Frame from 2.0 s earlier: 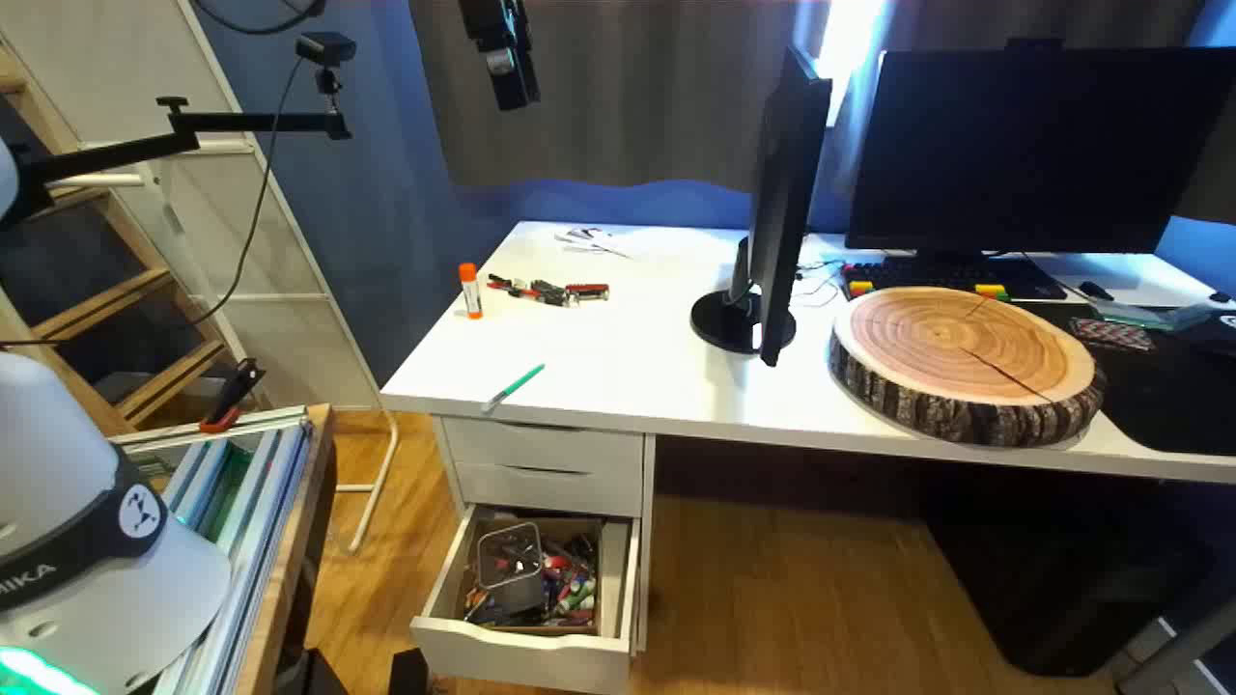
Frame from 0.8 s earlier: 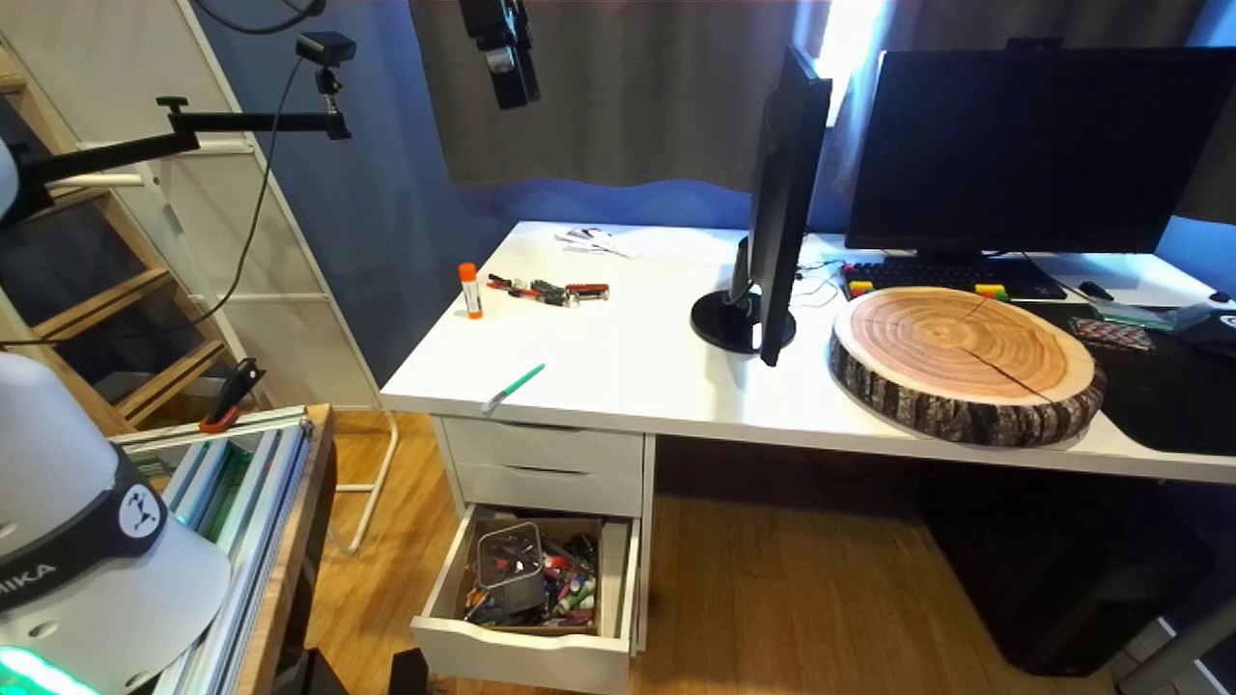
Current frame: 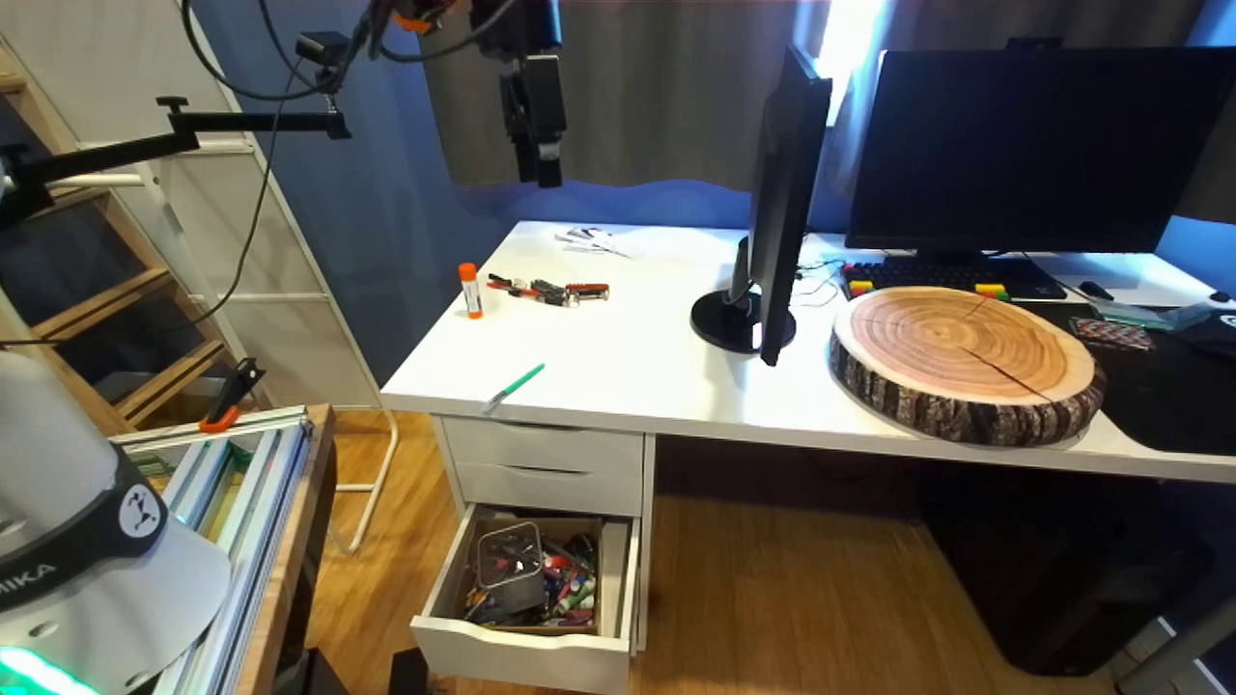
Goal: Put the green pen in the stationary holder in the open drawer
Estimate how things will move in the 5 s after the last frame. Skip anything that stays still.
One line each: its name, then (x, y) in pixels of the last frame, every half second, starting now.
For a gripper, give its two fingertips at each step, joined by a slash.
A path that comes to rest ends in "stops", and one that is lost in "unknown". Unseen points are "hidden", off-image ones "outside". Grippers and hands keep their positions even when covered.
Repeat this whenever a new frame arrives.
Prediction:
gripper: (553, 184)/(535, 180) (573, 235)/(535, 230) (581, 238)/(541, 233) (581, 240)/(541, 235) (546, 275)/(503, 260) (527, 321)/(479, 304) (528, 321)/(480, 304) (541, 334)/(491, 318) (545, 357)/(495, 342) (561, 366)/(510, 354) (555, 373)/(522, 366)

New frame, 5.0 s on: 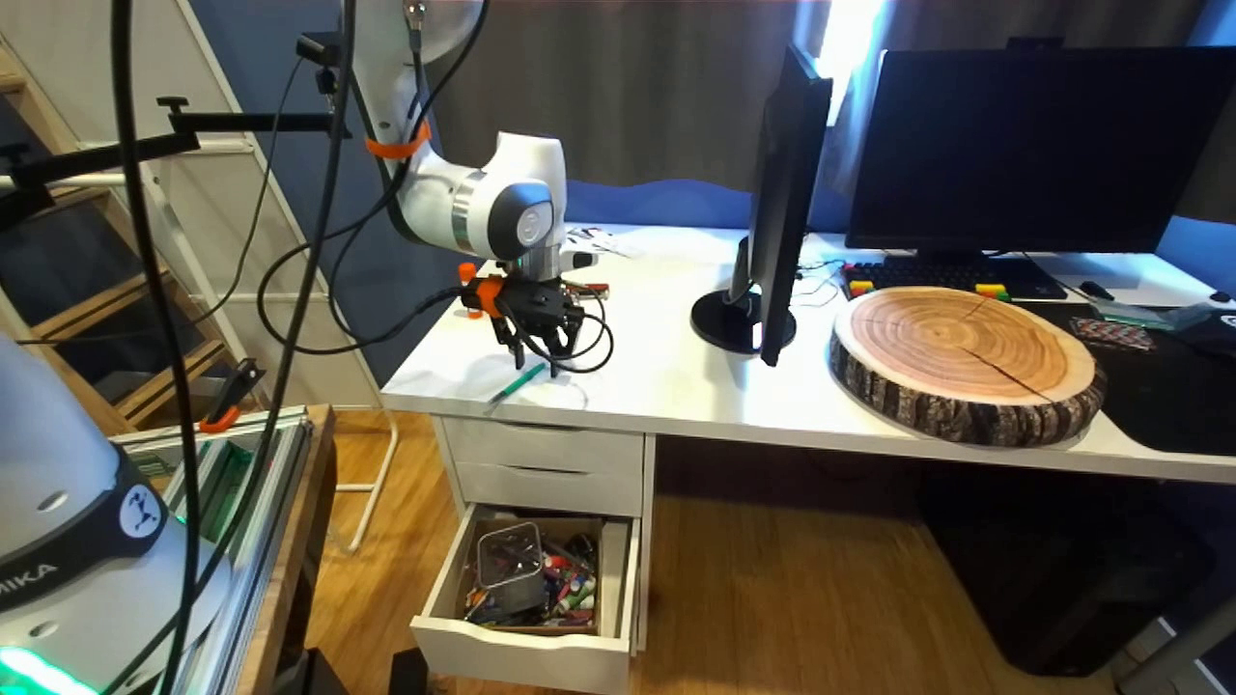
gripper: (555, 373)/(522, 366) (543, 377)/(536, 375) (538, 380)/(532, 378) (538, 370)/(531, 370) (533, 366)/(526, 366) (534, 367)/(527, 366) (534, 376)/(527, 375) (526, 390)/(519, 389) (515, 407)/(508, 406) (504, 409)/(497, 408) (506, 417)/(499, 416)

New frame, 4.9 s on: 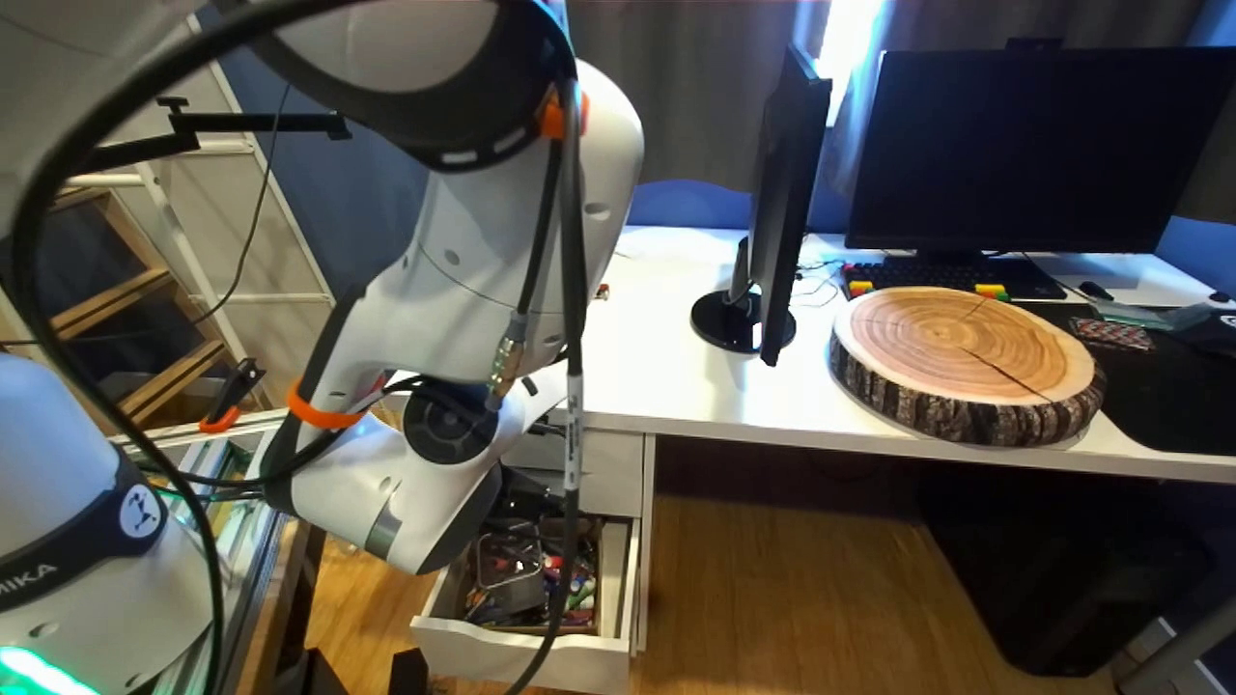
gripper: (506, 416)/(498, 415) (514, 418)/(506, 416) (518, 417)/(511, 416) (518, 418)/(511, 416) (517, 420)/(510, 419) (517, 421)/(510, 419) (519, 429)/(512, 427) (529, 433)/(522, 431) (531, 438)/(521, 436) (546, 448)/(507, 438) (566, 457)/(510, 440)

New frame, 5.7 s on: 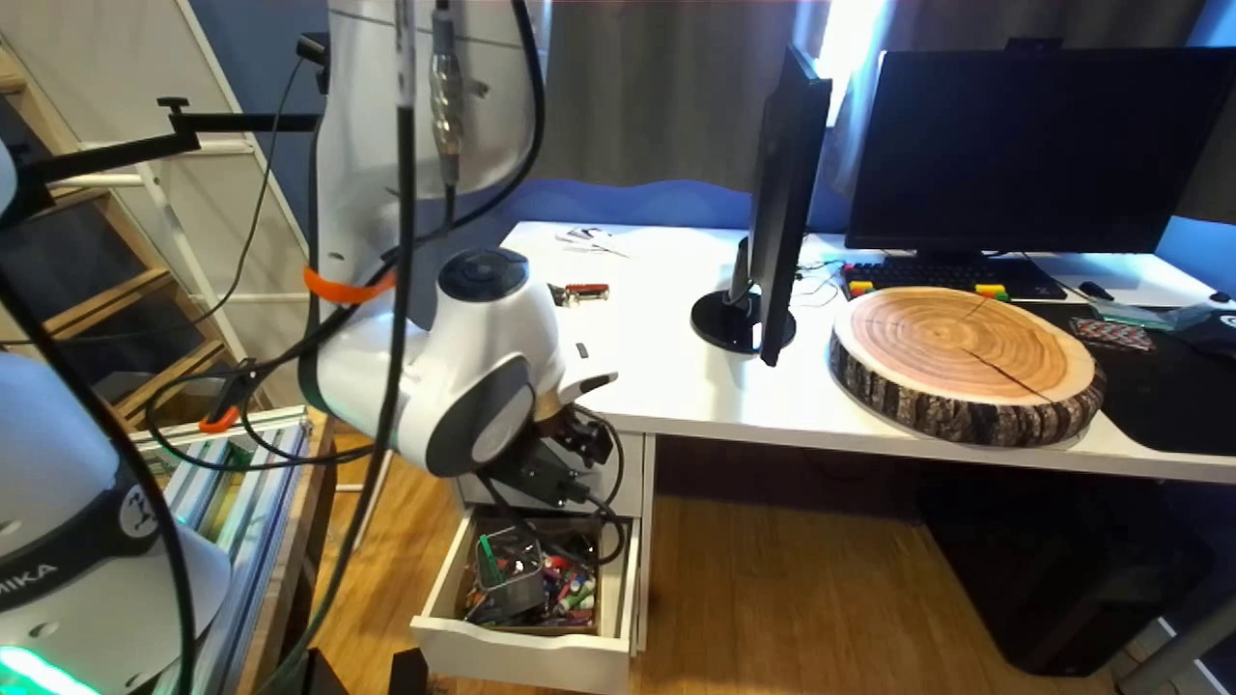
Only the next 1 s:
gripper: (587, 459)/(531, 436) (571, 451)/(515, 431) (564, 442)/(509, 422)

